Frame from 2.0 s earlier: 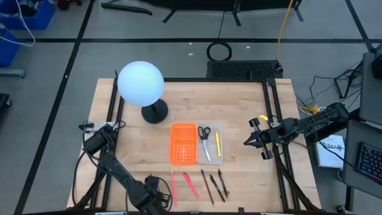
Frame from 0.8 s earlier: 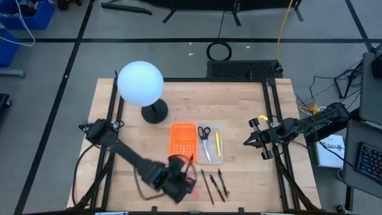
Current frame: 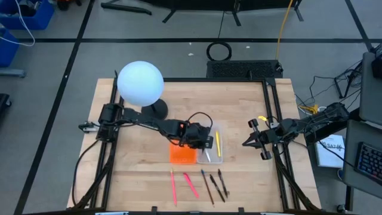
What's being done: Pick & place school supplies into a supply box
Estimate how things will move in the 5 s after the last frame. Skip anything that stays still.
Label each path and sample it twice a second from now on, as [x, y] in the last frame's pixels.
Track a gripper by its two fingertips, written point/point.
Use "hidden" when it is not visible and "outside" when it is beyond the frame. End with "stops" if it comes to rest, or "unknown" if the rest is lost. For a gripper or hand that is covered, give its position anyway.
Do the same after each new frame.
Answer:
robot's left gripper: [204, 147]/[205, 147] [206, 144]/[207, 144] [205, 146]/[206, 146] [209, 148]/[212, 149] [208, 148]/[209, 149] [174, 131]/[174, 131] [158, 141]/[158, 141] [150, 139]/[150, 140] [146, 137]/[146, 137] [140, 133]/[140, 133] [145, 140]/[145, 141]
robot's right gripper: [242, 145]/[242, 145] [242, 145]/[242, 145] [242, 145]/[242, 145] [242, 145]/[242, 145] [242, 145]/[242, 145] [243, 145]/[243, 145] [242, 145]/[242, 145] [243, 144]/[243, 144] [240, 134]/[240, 134] stops

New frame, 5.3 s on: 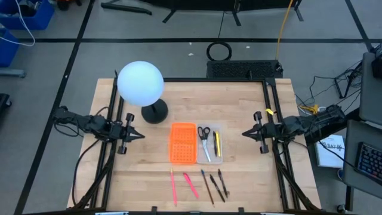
robot's left gripper: [145, 137]/[145, 137] [146, 138]/[145, 139] [147, 128]/[148, 129] [147, 125]/[147, 125] stops
robot's right gripper: [244, 132]/[244, 132] [245, 124]/[245, 124] [214, 152]/[214, 152] [215, 184]/[215, 184] [220, 188]/[220, 188] [220, 187]/[226, 185] [222, 188]/[227, 185] [227, 188]/[231, 185] [229, 188]/[231, 187] [225, 181]/[226, 181] [216, 182]/[217, 182]

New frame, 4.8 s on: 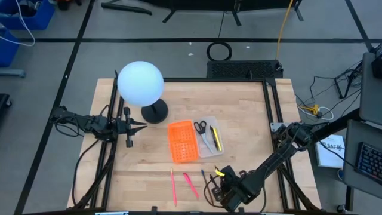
orange and clear supply box: [196, 140] [196, 140] [196, 140] [196, 140] [196, 140] [195, 140] [194, 139] [192, 139] [193, 141] [192, 142] [189, 147]
black-handled scissors: [204, 136] [204, 136] [204, 136] [204, 136] [204, 136] [203, 136] [203, 136] [202, 136] [204, 138] [204, 139] [201, 144]
yellow pen: [217, 139] [217, 139] [217, 139] [217, 139] [217, 139] [217, 138] [215, 135] [213, 133] [213, 134] [213, 135] [211, 142]
robot's right gripper: [222, 186]/[223, 186] [204, 152]/[205, 151] [202, 138]/[203, 138] [201, 142]/[203, 142] [199, 142]/[203, 140] [204, 113]/[204, 113] [205, 115]/[205, 115] [205, 117]/[205, 117] [205, 112]/[205, 112] [209, 115]/[209, 115] [208, 124]/[208, 124]

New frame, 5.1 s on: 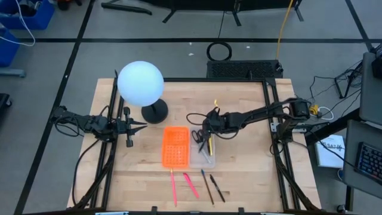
robot's right gripper: [209, 125]/[209, 125] [208, 122]/[208, 122] [212, 150]/[212, 150] [217, 197]/[217, 197] [212, 198]/[212, 198] [217, 201]/[220, 199] [220, 195]/[226, 190] [224, 195]/[225, 194] [224, 193]/[224, 193] [208, 167]/[208, 167] [194, 148]/[194, 148]

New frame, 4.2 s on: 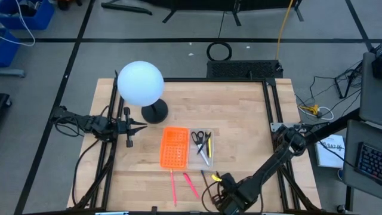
black pen: [222, 185] hidden hidden hidden hidden hidden hidden hidden [204, 148] stops
robot's left gripper: [147, 124]/[147, 126] [147, 124]/[147, 126] [147, 124]/[147, 126] [147, 124]/[147, 126] [147, 124]/[147, 126] [147, 124]/[147, 126] [147, 124]/[147, 126] [146, 121]/[146, 123] [150, 124]/[150, 126] [156, 126]/[157, 128] [169, 134]/[170, 135]
robot's right gripper: [224, 193]/[225, 193] [201, 155]/[202, 155] [194, 150]/[195, 150] [201, 154]/[201, 154] [200, 154]/[202, 154] [197, 155]/[200, 155] [200, 151]/[202, 149] [198, 151]/[198, 150] [212, 141]/[212, 141] [226, 126]/[226, 126] [229, 135]/[229, 135]

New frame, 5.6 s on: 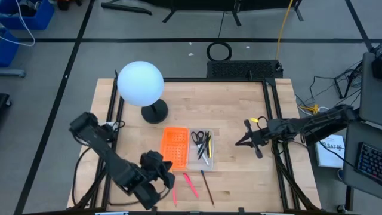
pink pencil: [174, 187] [174, 187] [174, 187] [174, 187] [174, 187] [174, 187] [173, 187] [170, 188] [172, 188] [181, 185] [187, 161]
robot's left gripper: [172, 162]/[174, 163] [167, 176]/[169, 177] [172, 175]/[174, 175] [174, 176]/[178, 177] [168, 174]/[176, 176] [168, 171]/[175, 172] [169, 167]/[175, 169] [169, 171]/[171, 171] [176, 176]/[178, 177] [186, 167]/[187, 167] [191, 147]/[193, 147]
robot's right gripper: [236, 143]/[236, 143] [243, 149]/[243, 149] stops

